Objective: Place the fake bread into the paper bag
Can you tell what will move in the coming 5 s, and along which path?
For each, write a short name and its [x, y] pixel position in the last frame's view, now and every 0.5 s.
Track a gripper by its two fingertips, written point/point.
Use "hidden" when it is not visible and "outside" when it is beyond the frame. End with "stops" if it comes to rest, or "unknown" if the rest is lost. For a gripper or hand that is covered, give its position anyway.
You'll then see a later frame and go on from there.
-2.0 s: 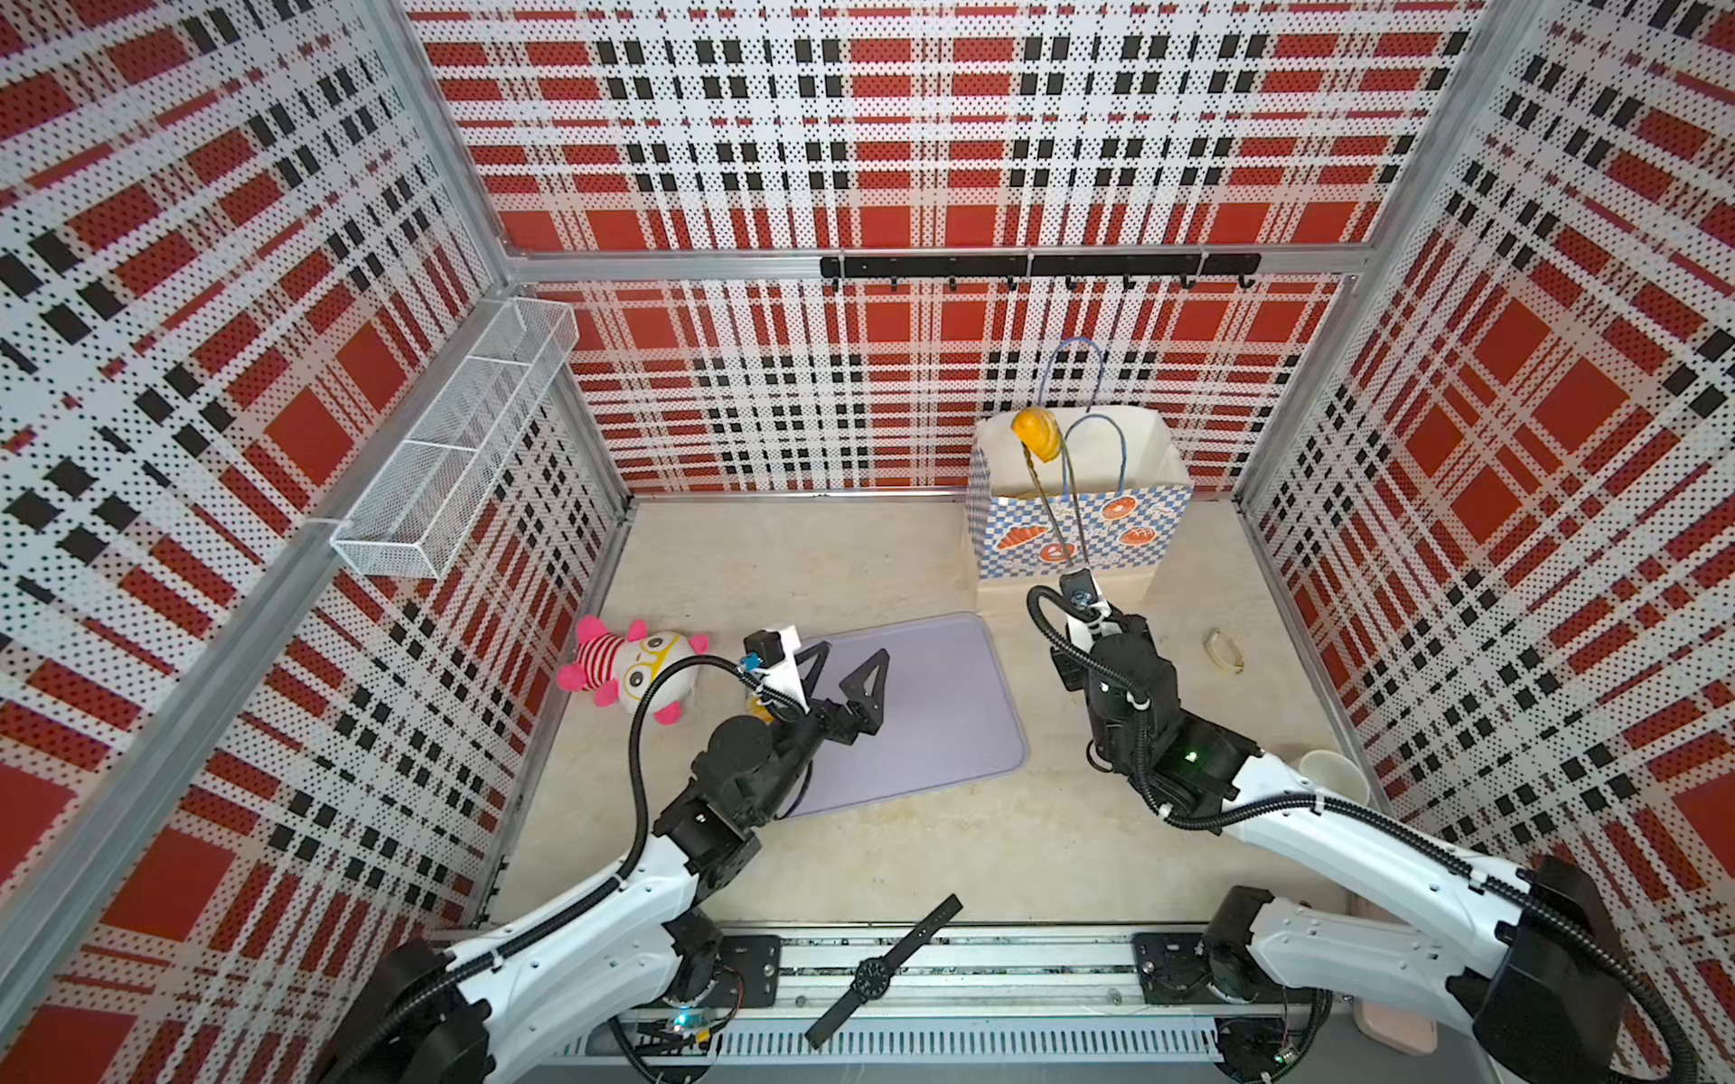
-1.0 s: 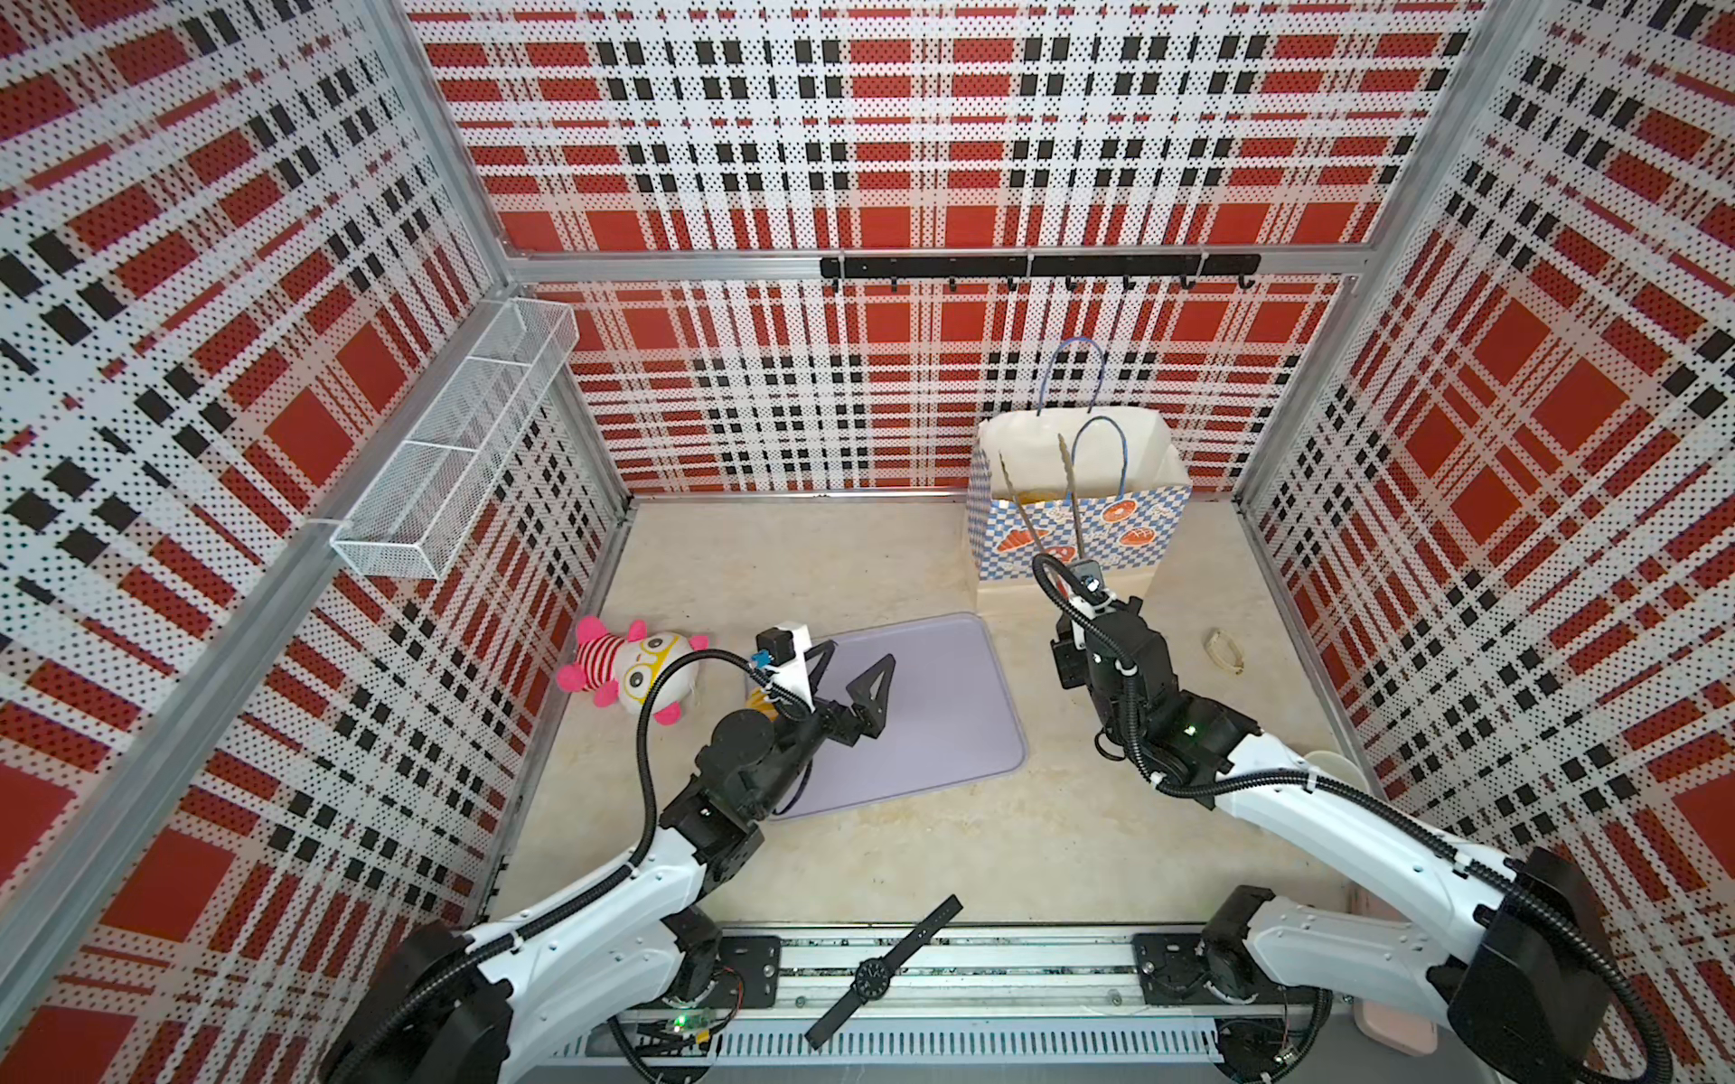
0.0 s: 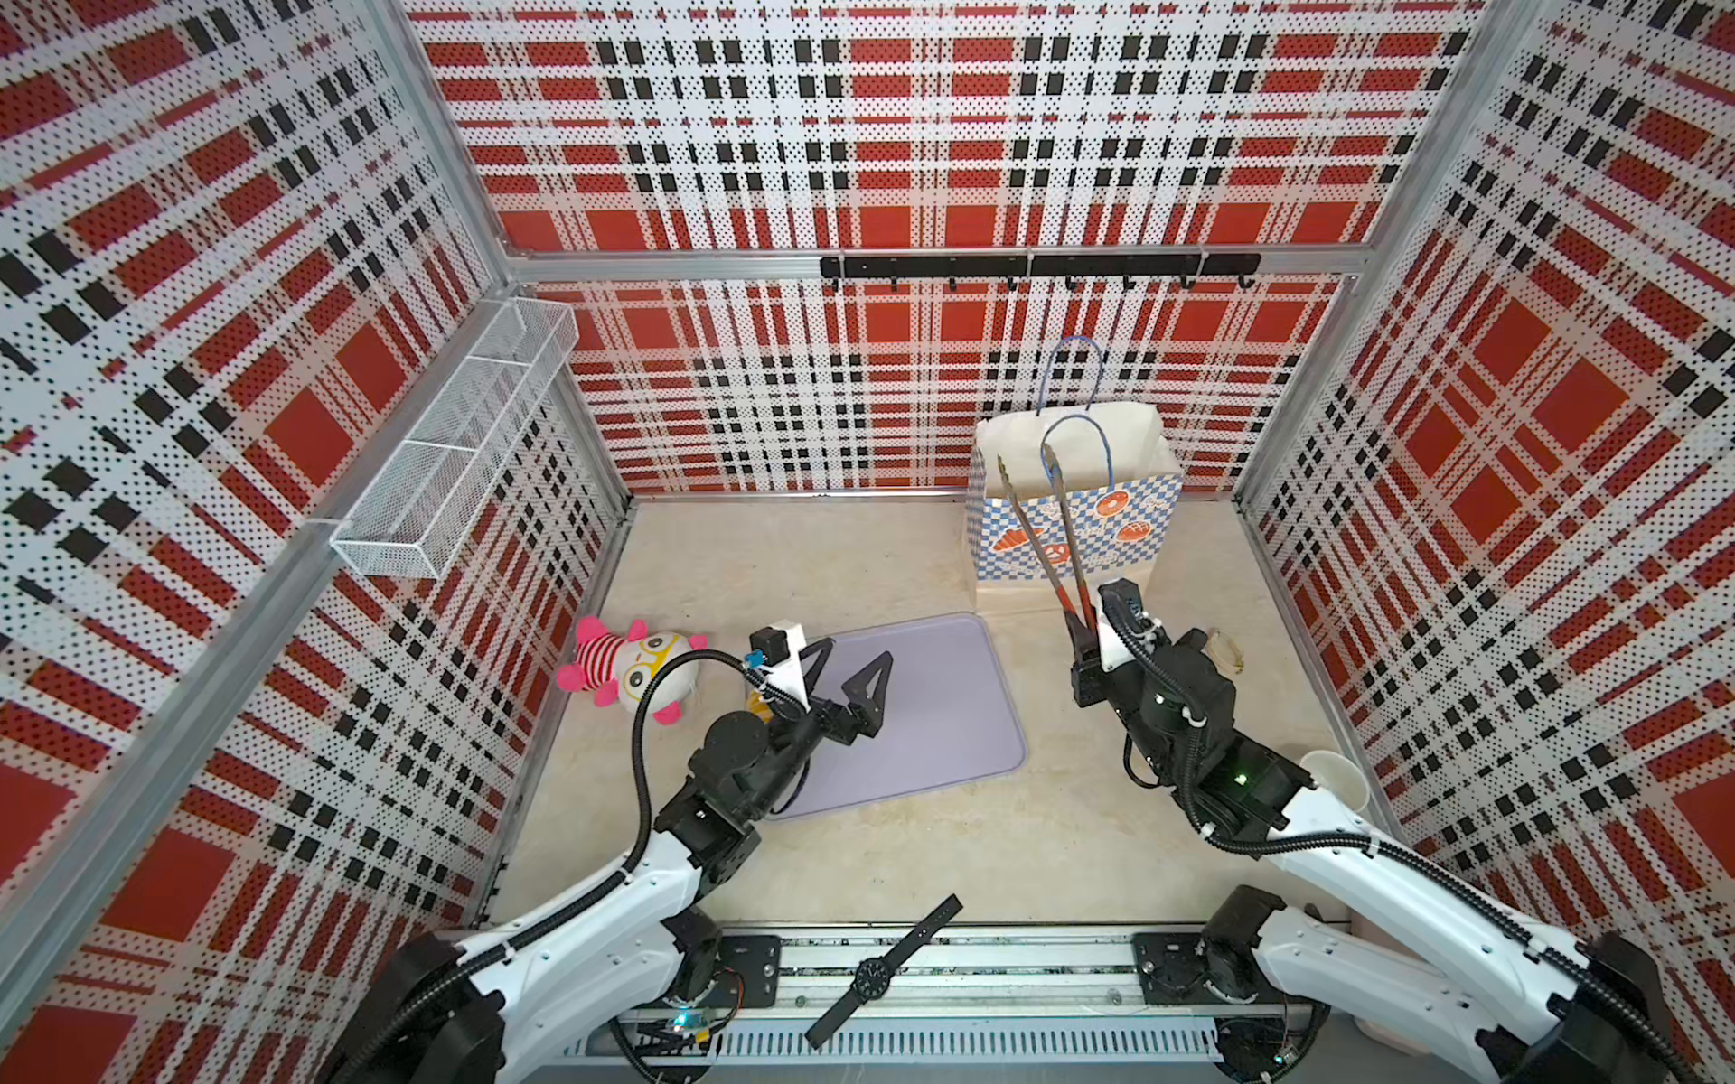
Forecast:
red-handled metal tongs: [1057, 547] [1050, 631] [1044, 710] [1044, 710] [1044, 710] [1045, 711] [1047, 713] [1049, 715] [1046, 678] [1040, 621] [1028, 571]
robot's left gripper: [830, 641]/[888, 656] [809, 642]/[864, 650] [817, 641]/[873, 638] [833, 650]/[887, 645] [883, 682]/[935, 685] [895, 686]/[945, 698] [895, 685]/[945, 699] [894, 685]/[944, 700] [888, 681]/[937, 696] [861, 670]/[907, 688] [904, 636]/[952, 661]
robot's right gripper: [1068, 615]/[1092, 607] [1086, 629]/[1108, 621] [1131, 645]/[1151, 643] [1090, 695]/[1127, 691] [1060, 721]/[1089, 718] [1062, 722]/[1080, 721] [1061, 731]/[1073, 730] [1067, 735]/[1071, 735] [1078, 734]/[1082, 733] [1067, 718]/[1070, 717] [1039, 629]/[1043, 629]

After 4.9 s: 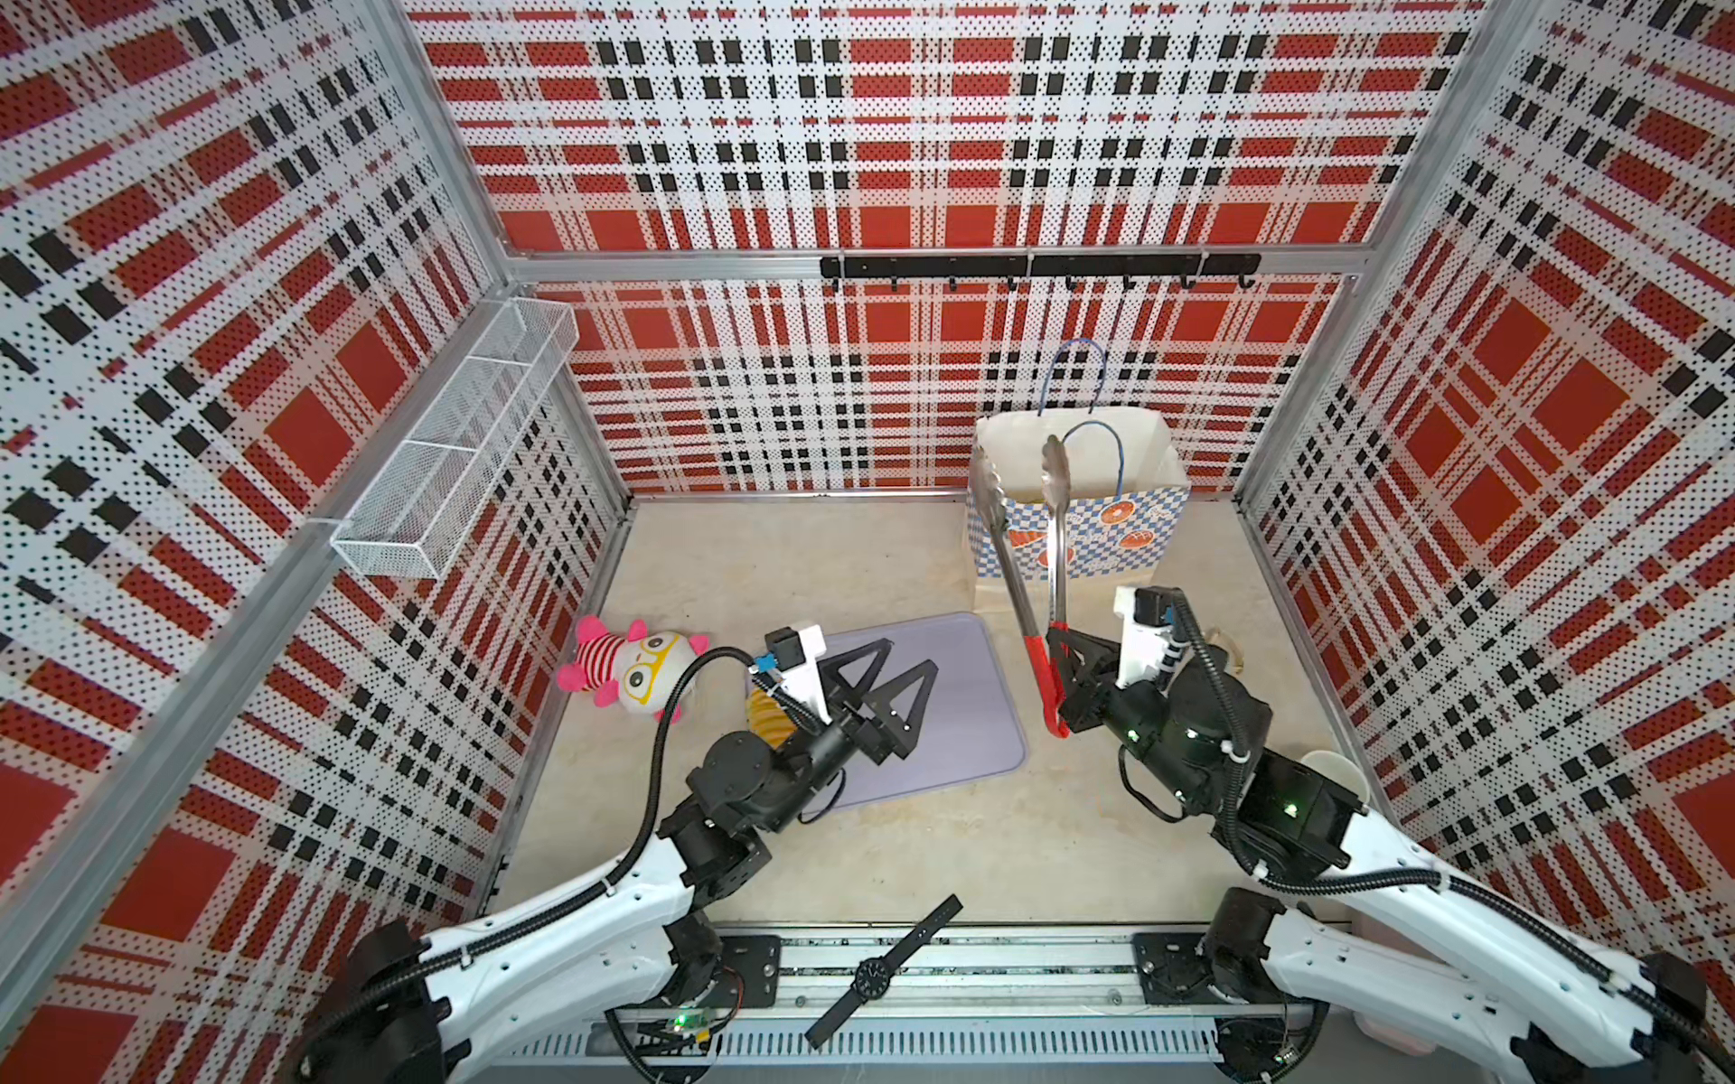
red-handled metal tongs: [1036, 572] [1009, 580] [984, 596] [943, 613] [922, 627] [907, 628] [892, 623] [903, 632] stops
robot's left gripper: [889, 644]/[934, 667] [944, 650]/[999, 680] [914, 645]/[958, 669] [894, 631]/[930, 650] [892, 630]/[914, 643] [900, 636]/[910, 642] [873, 626]/[884, 631] [888, 634]/[897, 638] [901, 638]/[910, 641] [897, 632]/[910, 635] [869, 625]/[901, 627]
robot's right gripper: [1048, 635]/[1053, 635] [1030, 633]/[1035, 633] [1010, 649]/[1015, 648] [976, 666]/[981, 665] [957, 679]/[961, 676] [946, 686]/[964, 675] [927, 720]/[978, 673] [912, 724]/[950, 685] [917, 717]/[947, 688] [924, 704]/[939, 690] [934, 701]/[948, 690]

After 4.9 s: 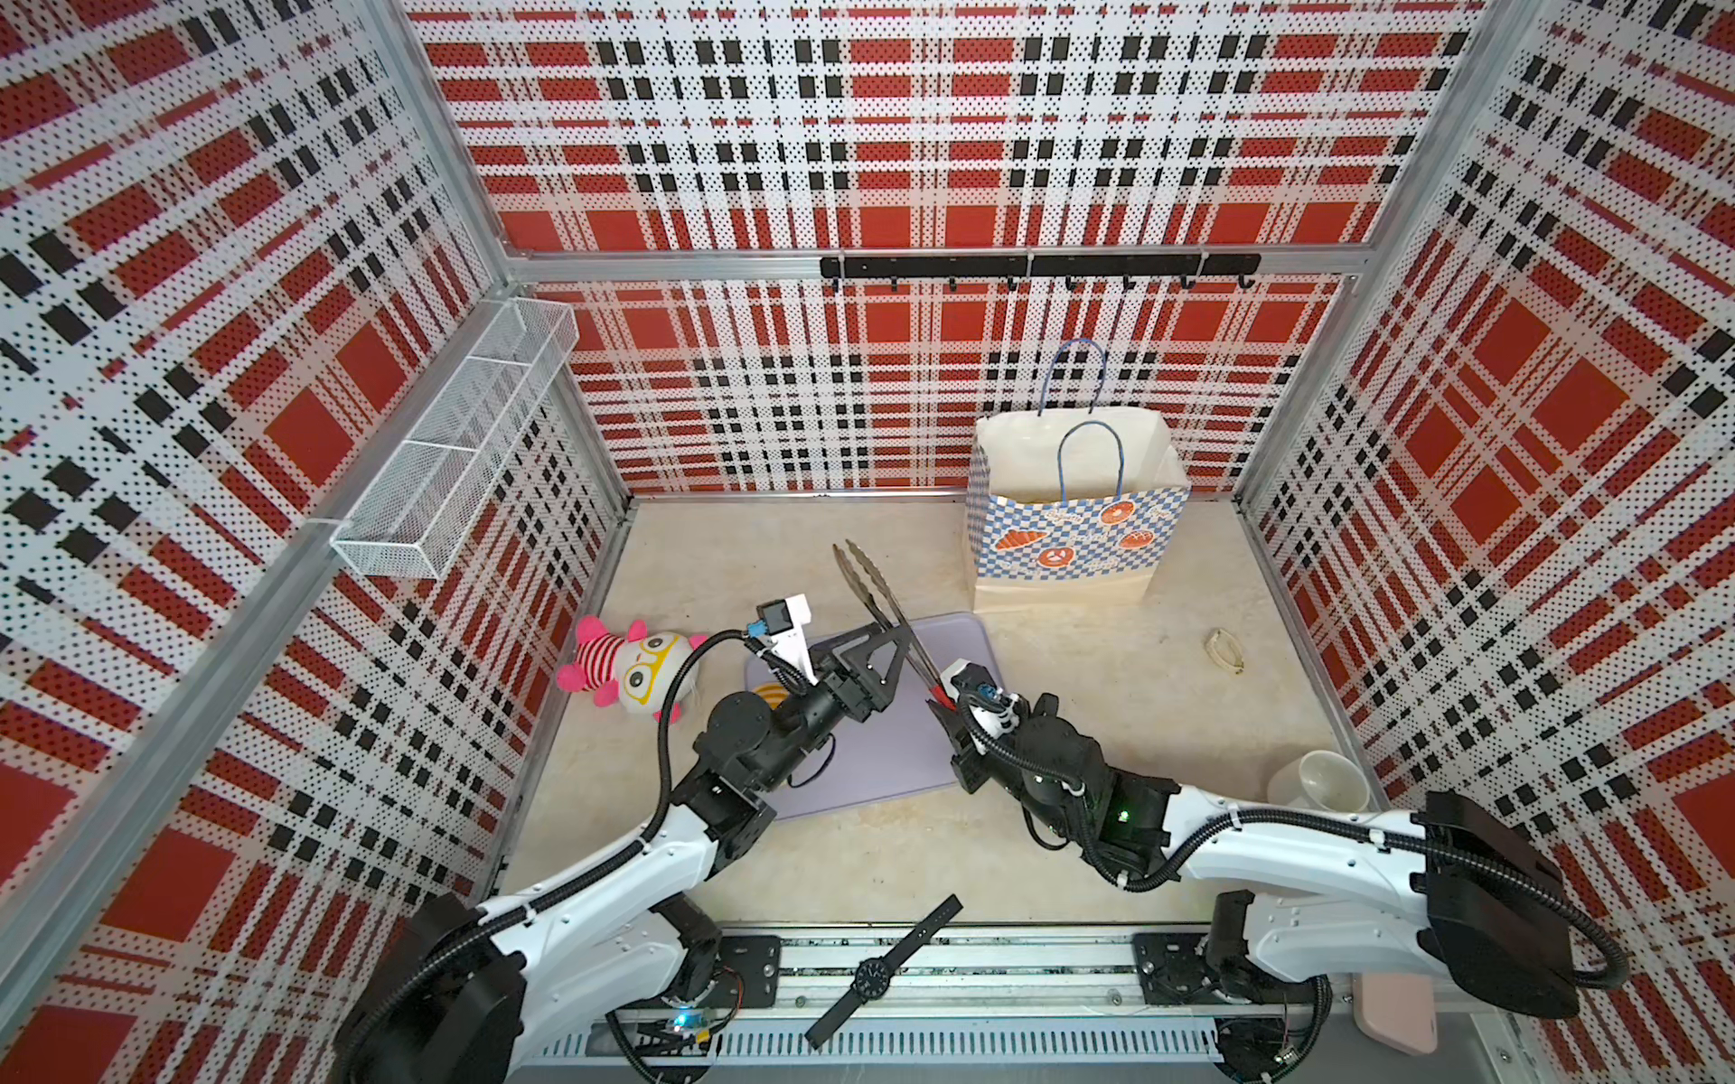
red-handled metal tongs: [905, 642] [919, 623] [902, 707] [877, 743] [870, 747] [857, 755] [840, 758] [842, 764] [870, 753] [899, 723] [881, 748]
robot's left gripper: [877, 626]/[907, 630] [782, 619]/[834, 607] [764, 663]/[833, 648] [734, 689]/[799, 668] stops
robot's right gripper: [931, 702]/[944, 691] [937, 694]/[954, 683] [919, 768]/[933, 758] [889, 787]/[907, 777] [880, 790]/[898, 780] [865, 803]/[884, 792] [845, 796]/[864, 785] [843, 807]/[857, 799] [900, 793]/[908, 788] [916, 779]/[931, 771] [895, 789]/[913, 780]

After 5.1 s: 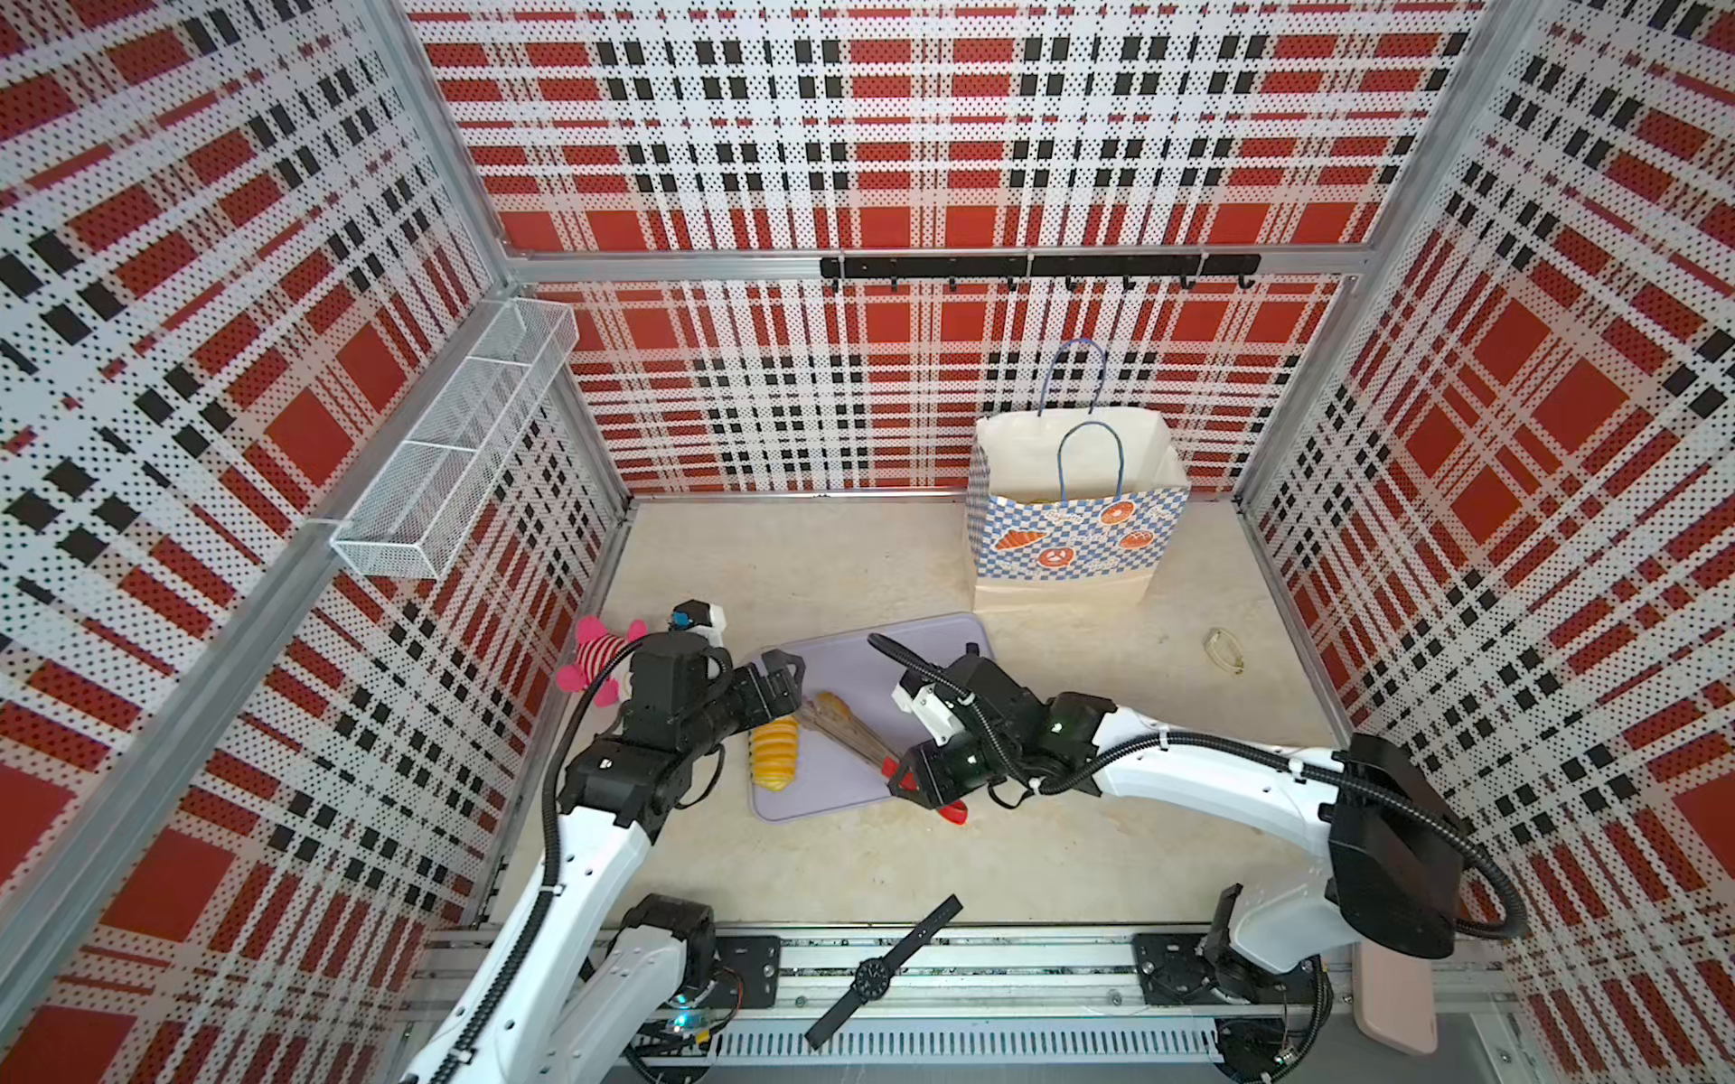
long ridged yellow fake bread: [773, 737] [773, 737] [773, 737] [774, 734] [811, 672] [895, 542] [981, 455] [1038, 417] [1026, 421] [1020, 455] [1014, 488]
red-handled metal tongs: [878, 751] [857, 759] [849, 768] [841, 764] [878, 710] [959, 604] [1033, 530] [1080, 494] [1061, 489] [1054, 496] [1047, 503]
robot's left gripper: [741, 685]/[803, 664] [737, 694]/[800, 673] [736, 694]/[799, 673] [736, 694]/[799, 673] [746, 682]/[806, 662] [802, 643]/[855, 633] [861, 642]/[916, 637] [851, 639]/[909, 646] stops
robot's right gripper: [891, 790]/[908, 783] [869, 794]/[886, 788] [859, 802]/[876, 796] [853, 802]/[865, 798] [896, 782]/[905, 779] [981, 668]/[990, 663] [1052, 619]/[1064, 615] [1091, 582]/[1103, 579] [1069, 554]/[1080, 552] [1060, 561]/[1073, 559] [1055, 566]/[1078, 561]

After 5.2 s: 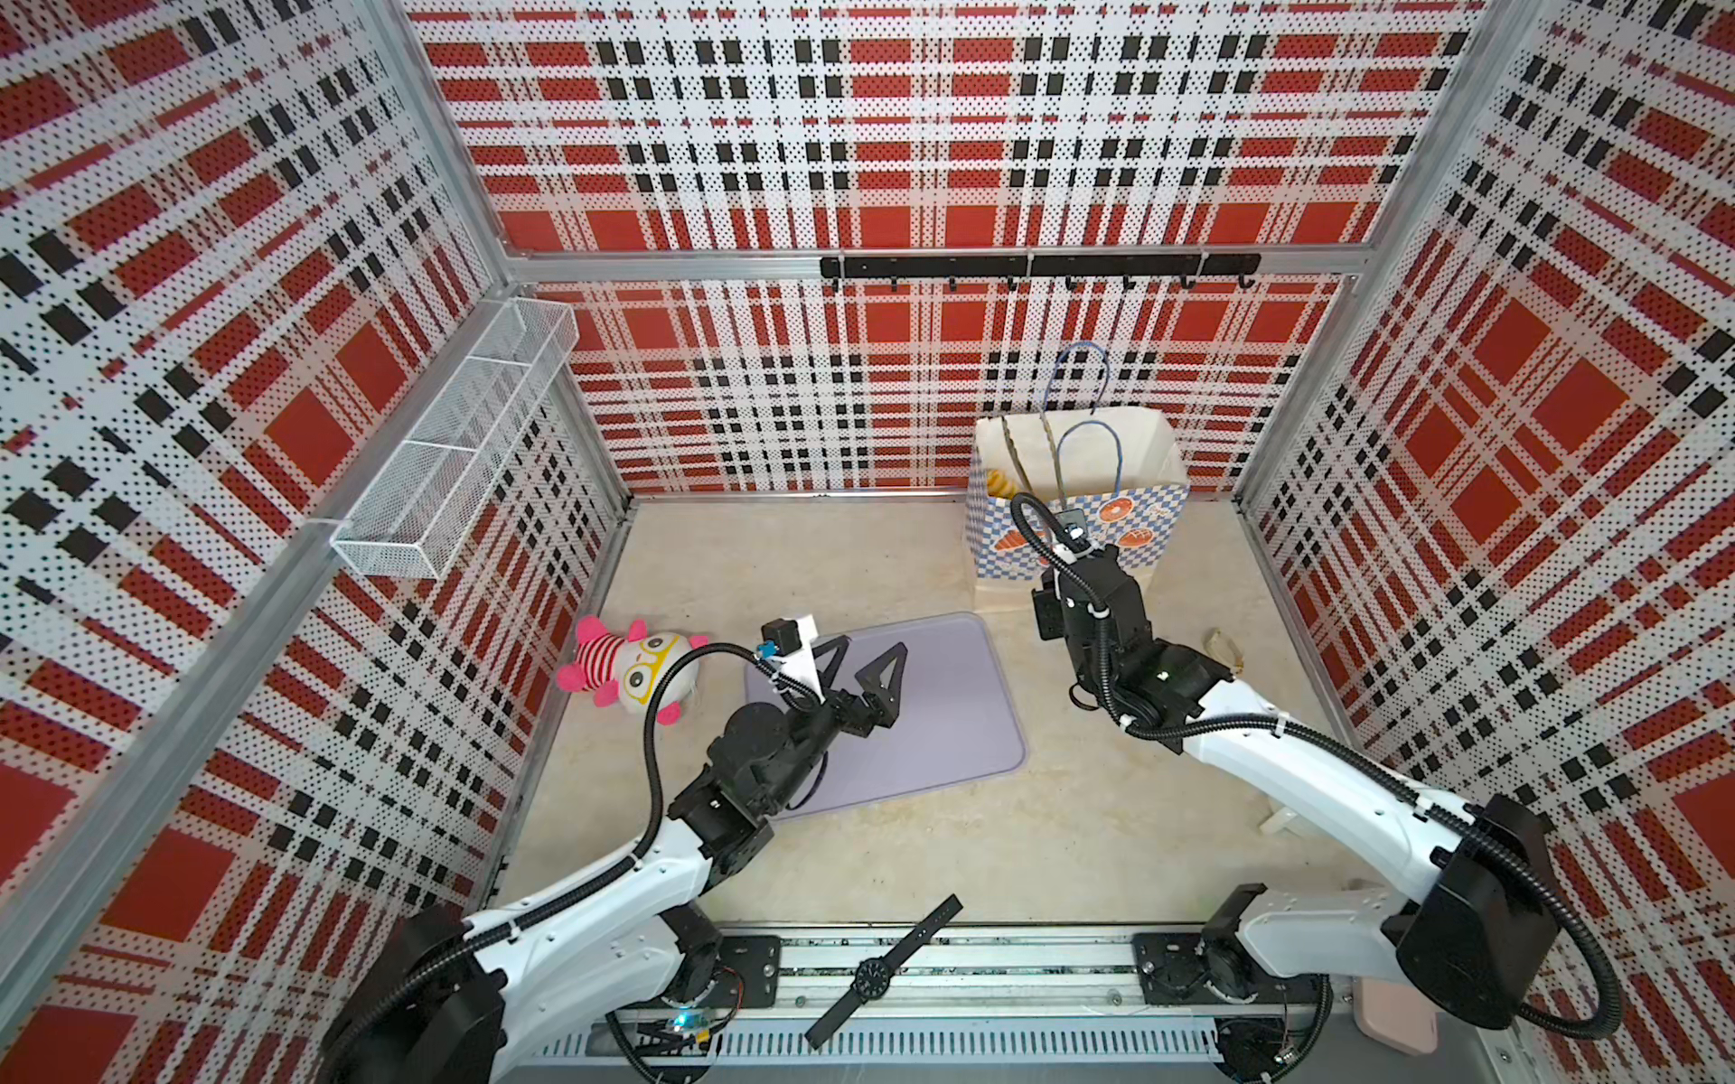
red-handled metal tongs: [1044, 507] [1032, 530] [971, 657] [973, 680] stops
robot's left gripper: [845, 639]/[902, 647] [823, 635]/[880, 635] [796, 643]/[852, 630] [791, 645]/[848, 631] [693, 657]/[758, 626] [620, 697]/[689, 658] [639, 668]/[709, 642] [643, 649]/[712, 624] stops
robot's right gripper: [1056, 563]/[1079, 558] [1042, 582]/[1063, 576] [984, 698]/[1000, 692] [970, 711]/[999, 702] [1069, 627]/[1140, 631] [1136, 658]/[1209, 662] [1136, 647]/[1207, 650] [1132, 632]/[1203, 635] stops

